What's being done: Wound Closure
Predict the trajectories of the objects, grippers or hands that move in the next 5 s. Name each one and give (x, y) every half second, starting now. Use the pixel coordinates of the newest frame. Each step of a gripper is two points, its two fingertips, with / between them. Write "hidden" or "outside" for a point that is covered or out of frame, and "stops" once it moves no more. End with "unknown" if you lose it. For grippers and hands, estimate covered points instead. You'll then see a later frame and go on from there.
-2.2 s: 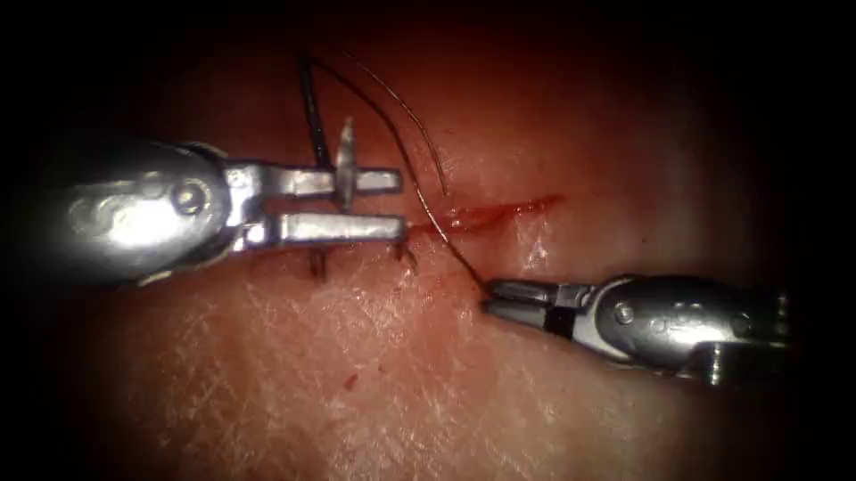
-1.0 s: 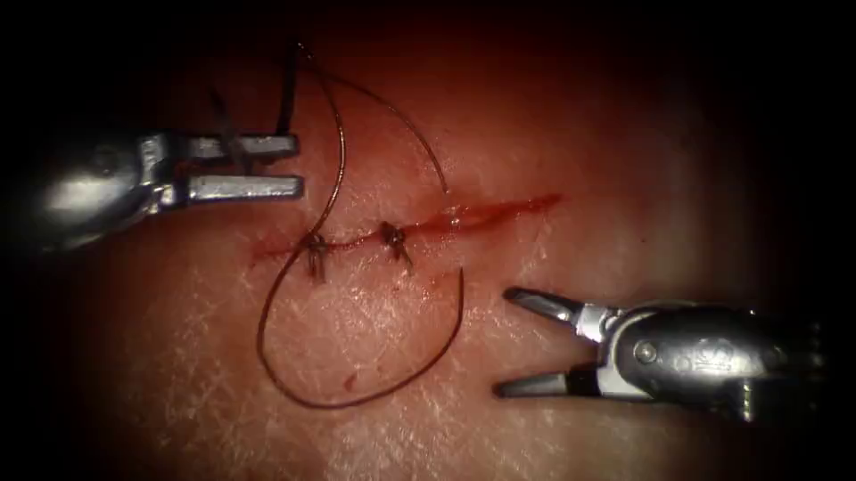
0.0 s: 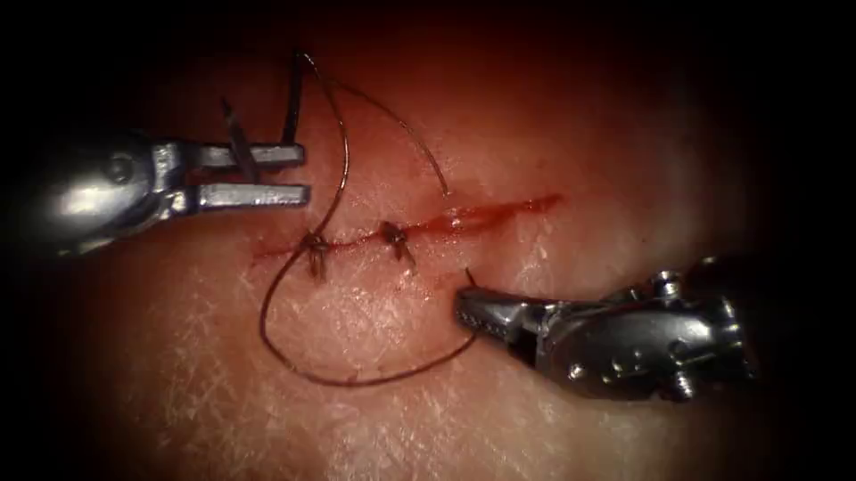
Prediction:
curved suture needle: (267, 128) (273, 134) (253, 152) (255, 161) (258, 170) (261, 179) (256, 178) (252, 177) stops
dark suture thread: (361, 238) (391, 288) (308, 294) (319, 296) (330, 298) (341, 301) (349, 296) (353, 294) (351, 294) (349, 270) (333, 278)
left gripper: (304, 155)/(309, 195) (309, 165)/(313, 206) (289, 182)/(293, 224) (290, 192)/(295, 233) (292, 201)/(296, 242) (293, 211)/(298, 251) (289, 209)/(292, 250) stops
right gripper: (459, 297)/(457, 314) (518, 430)/(515, 448) outside outside outside (507, 453)/(504, 472) outside outside (472, 254)/(469, 323) (432, 288)/(427, 332) (446, 382)/(442, 405)

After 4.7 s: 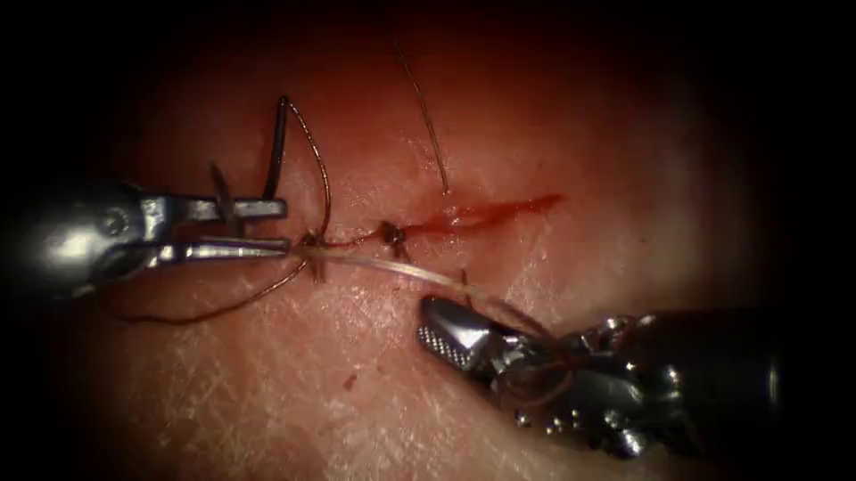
dark suture thread: (350, 254) (321, 294) (311, 292) (313, 291) (309, 291) (324, 277) (325, 267) (323, 259) (324, 256) (333, 262) (341, 267)
left gripper: (285, 208)/(288, 247) (282, 210)/(285, 249) (281, 210)/(284, 249) (286, 212)/(289, 251) (292, 217)/(295, 254) (291, 219)/(293, 256) (290, 220)/(292, 257) (290, 220)/(292, 259) stops
right gripper: (424, 306)/(419, 333) (461, 433)/(457, 453) (487, 464)/(484, 473) (621, 386)/(607, 441) (517, 317)/(504, 384) (448, 313)/(442, 343) (475, 315)/(464, 352) (518, 316)/(501, 373) (528, 314)/(510, 375) (487, 307)/(477, 347) (447, 299)/(444, 319)

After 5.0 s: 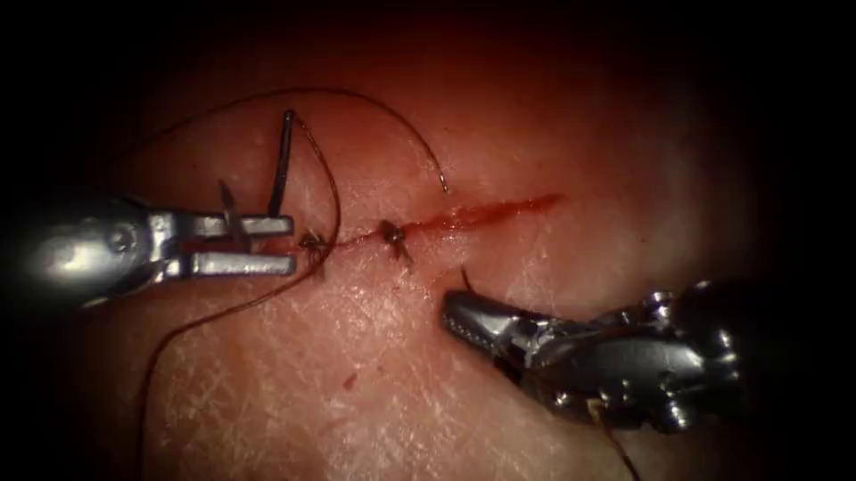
dark suture thread: (341, 267) (341, 267) (345, 271) (360, 287) (354, 287) (348, 287) (345, 287) (444, 287) (447, 266) (444, 258) (447, 255)
right gripper: (447, 299)/(444, 319) (463, 300)/(459, 319) (497, 335)/(493, 354) (538, 400)/(532, 420) outside outside outside (576, 322)/(562, 395) (503, 294)/(492, 370) (494, 309)/(486, 364) (506, 335)/(500, 365)

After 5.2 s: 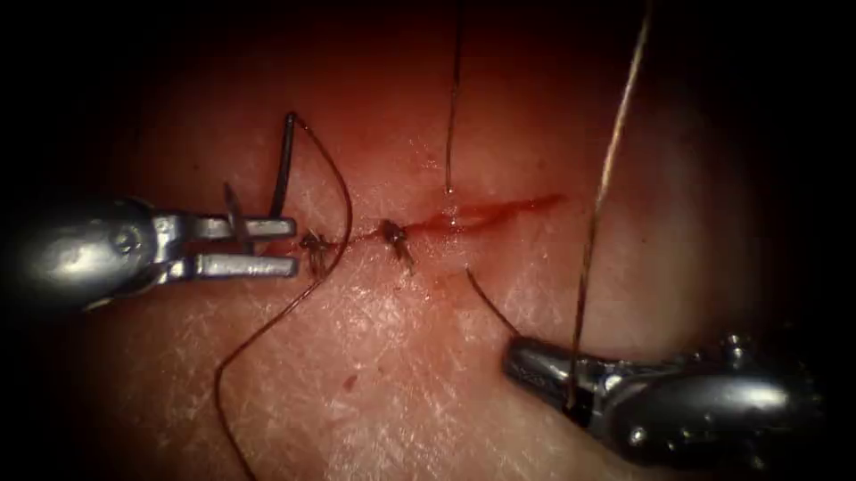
dark suture thread: (448, 254) (441, 254) (435, 254) (435, 267) (424, 278) (412, 289) (401, 301) (395, 341) (395, 319) (395, 298) (388, 294)
right gripper: (511, 346)/(506, 365) outside outside (639, 401)/(622, 479) (597, 400)/(584, 460) (555, 399)/(546, 439) (512, 398)/(508, 418) (510, 458)/(507, 477) outside outside outside

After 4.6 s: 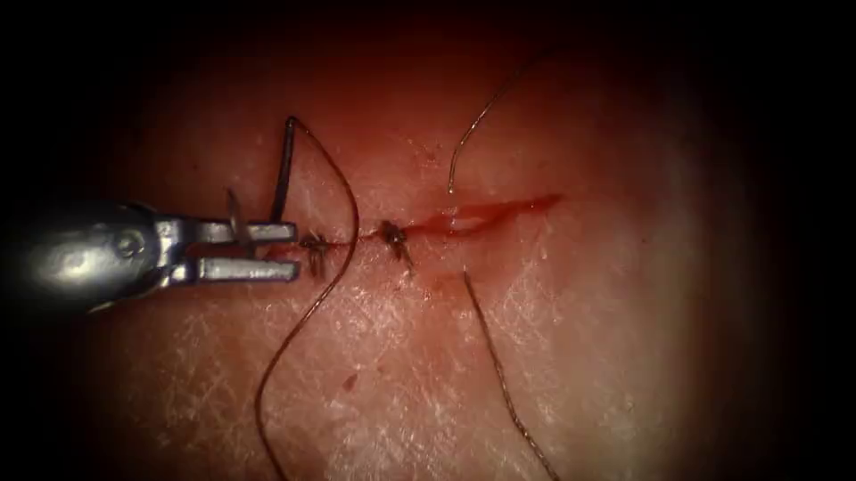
dark suture thread: (395, 294) (386, 294) (381, 294) (405, 305) (444, 332) (448, 354) (450, 356) (452, 358) (452, 358) (434, 352) (358, 326)
left gripper: (297, 232)/(298, 271) (297, 232)/(299, 271) (291, 230)/(293, 269) (194, 220)/(195, 257) (58, 224)/(62, 260) (76, 237)/(87, 287) (223, 152)/(244, 274) (369, 68)/(401, 261) (562, 193)/(575, 371) (602, 356)/(593, 479) (445, 437)/(442, 463)
right gripper: outside outside (535, 463)/(527, 479) (577, 439)/(560, 479) (633, 437)/(612, 479) (649, 431)/(625, 479) (683, 403)/(652, 469) (718, 376)/(679, 459) (707, 366)/(671, 454) (693, 364)/(660, 452) (682, 365)/(647, 453)

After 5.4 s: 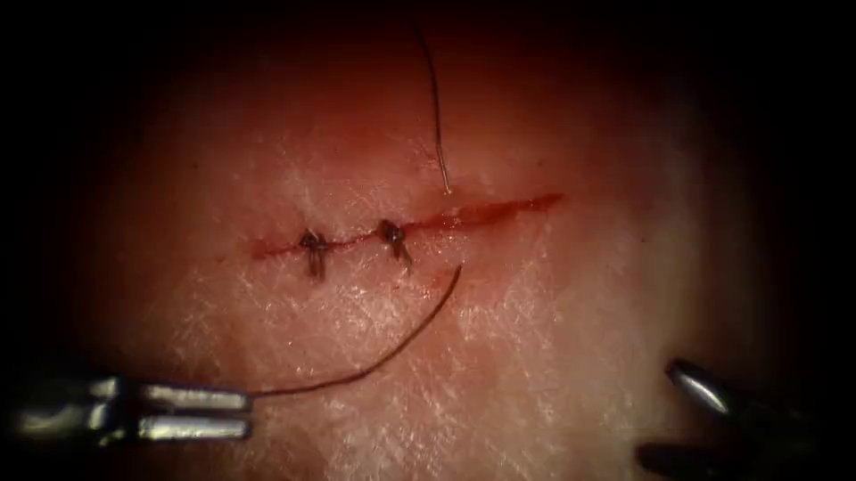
curved suture needle: hidden hidden hidden hidden (234, 454) hidden hidden hidden (242, 477) stops
dark suture thread: (348, 321) (353, 332) (344, 345) (368, 345) (401, 341) (408, 341) (408, 341) (421, 347) (415, 334) (399, 334) (399, 334)
left gripper: (250, 401)/(249, 429) (274, 363)/(236, 472) (332, 273)/(304, 476) (344, 226)/(301, 428) (343, 192)/(276, 371) (417, 302)/(368, 413) (510, 446)/(490, 479) (479, 357)/(475, 377) (416, 277)/(415, 301) (411, 271)/(408, 294) (412, 282)/(407, 304)
right gripper: (670, 367)/(637, 456) (663, 369)/(630, 457) (649, 373)/(617, 460) (631, 378)/(601, 464) (612, 383)/(584, 468) (610, 385)/(581, 470) (611, 386)/(582, 470) (598, 377)/(567, 464) (524, 261)/(498, 367) (388, 253)/(369, 349) (392, 269)/(386, 302)

